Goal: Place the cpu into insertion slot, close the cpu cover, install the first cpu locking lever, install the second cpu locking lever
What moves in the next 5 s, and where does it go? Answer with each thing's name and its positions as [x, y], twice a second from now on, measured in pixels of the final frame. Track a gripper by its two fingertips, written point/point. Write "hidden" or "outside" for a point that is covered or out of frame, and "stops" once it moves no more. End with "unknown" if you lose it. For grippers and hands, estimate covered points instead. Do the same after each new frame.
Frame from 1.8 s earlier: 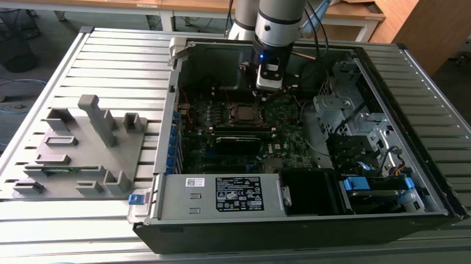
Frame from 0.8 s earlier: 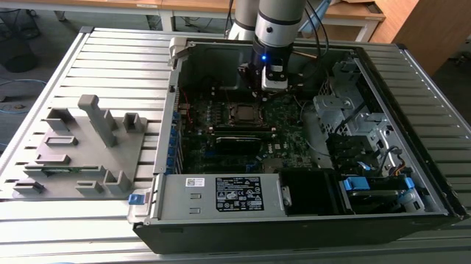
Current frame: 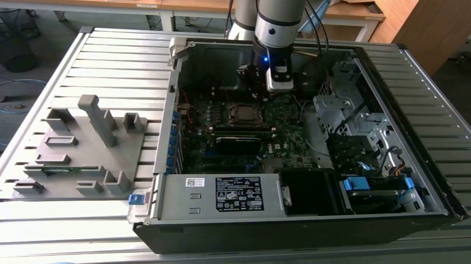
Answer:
gripper: [261, 105]/[261, 105] [261, 105]/[261, 105] [261, 106]/[261, 106] [261, 106]/[260, 106] [259, 106]/[259, 106] [257, 107]/[257, 107] [254, 108]/[254, 108] [252, 109]/[252, 109] [251, 109]/[251, 109] stops

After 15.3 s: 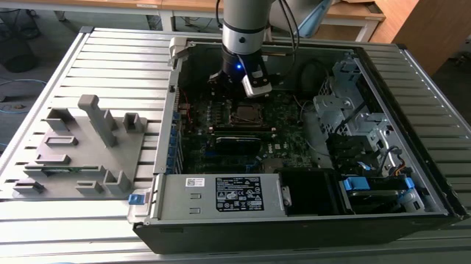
gripper: [237, 110]/[237, 110] [240, 110]/[240, 110] [245, 110]/[245, 110] [247, 110]/[246, 110] stops

